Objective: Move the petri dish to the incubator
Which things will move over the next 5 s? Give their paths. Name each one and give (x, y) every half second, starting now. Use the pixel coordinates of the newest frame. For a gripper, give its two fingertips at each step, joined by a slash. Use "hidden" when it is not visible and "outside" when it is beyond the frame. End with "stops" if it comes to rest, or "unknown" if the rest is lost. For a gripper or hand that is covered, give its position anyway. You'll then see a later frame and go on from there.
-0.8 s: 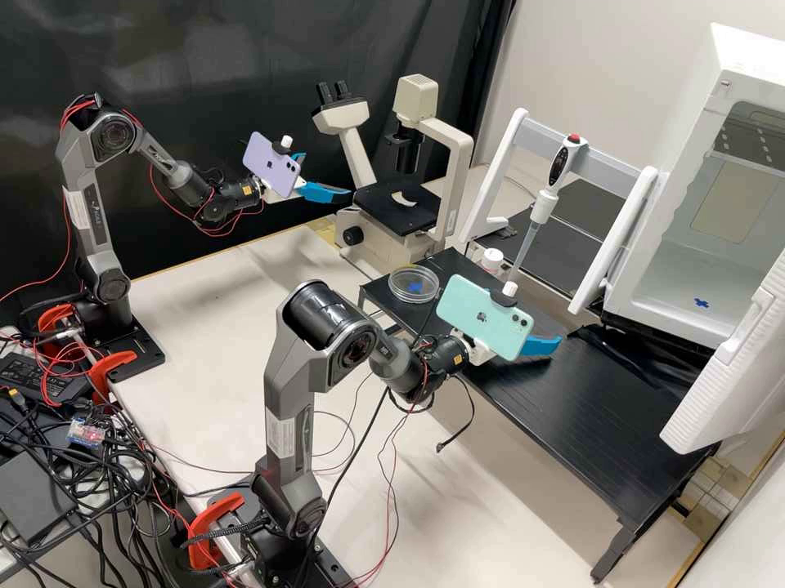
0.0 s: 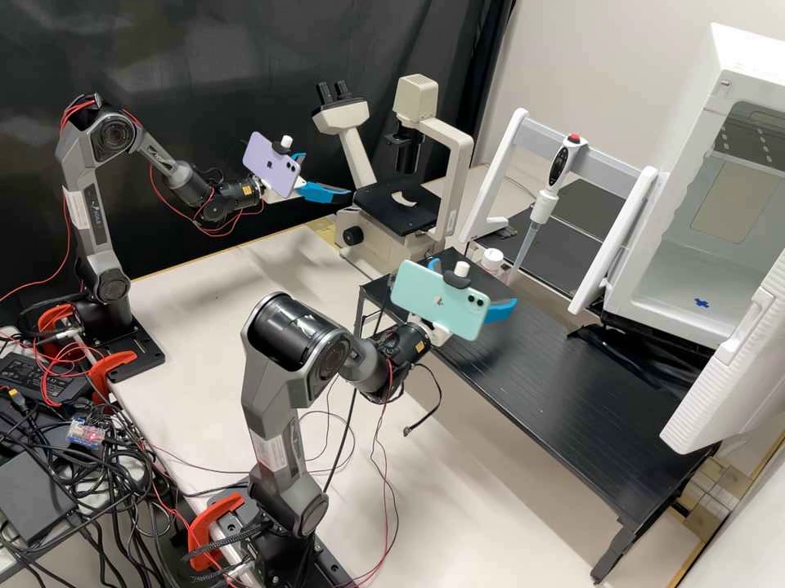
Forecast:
clear petri dish: (413, 284) (413, 284) hidden (413, 284) (413, 284) (413, 284) (413, 284) (414, 284) (416, 283) (418, 284) (490, 309)
robot's right gripper: (513, 308)/(450, 272) (459, 294)/(394, 271) (461, 295)/(397, 272) (464, 282)/(397, 259) (439, 289)/(372, 272) (449, 301)/(383, 280) (441, 295)/(396, 281) (441, 296)/(397, 282) (441, 295)/(397, 281) (441, 295)/(397, 281) (504, 321)/(461, 298)

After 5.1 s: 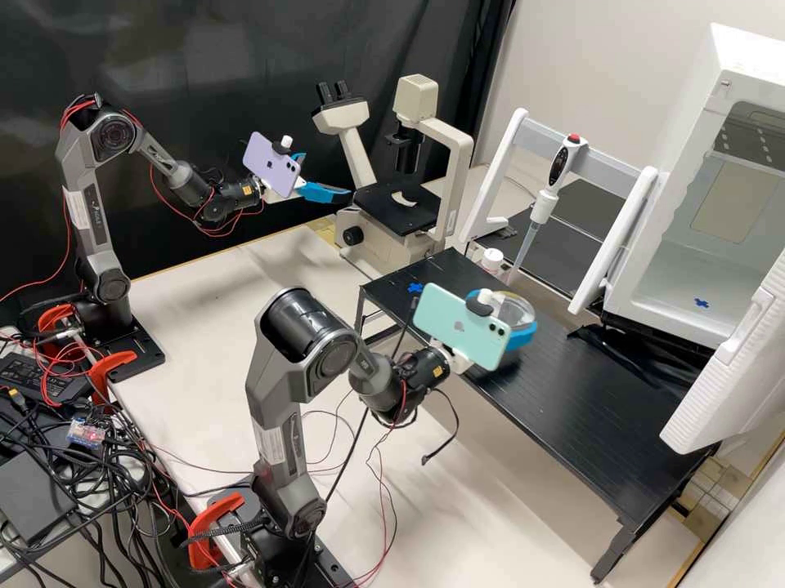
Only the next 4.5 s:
clear petri dish: (508, 315) (601, 319) (678, 321) (700, 312) (709, 301) (705, 292) stops
robot's right gripper: (527, 329)/(484, 302) (623, 336)/(581, 302) (708, 337)/(664, 298) (743, 335)/(700, 298) (748, 326)/(705, 292) (728, 310)/(686, 277) (733, 330)/(672, 284) (735, 341)/(673, 293) (739, 355)/(679, 298) (674, 351)/(611, 291)

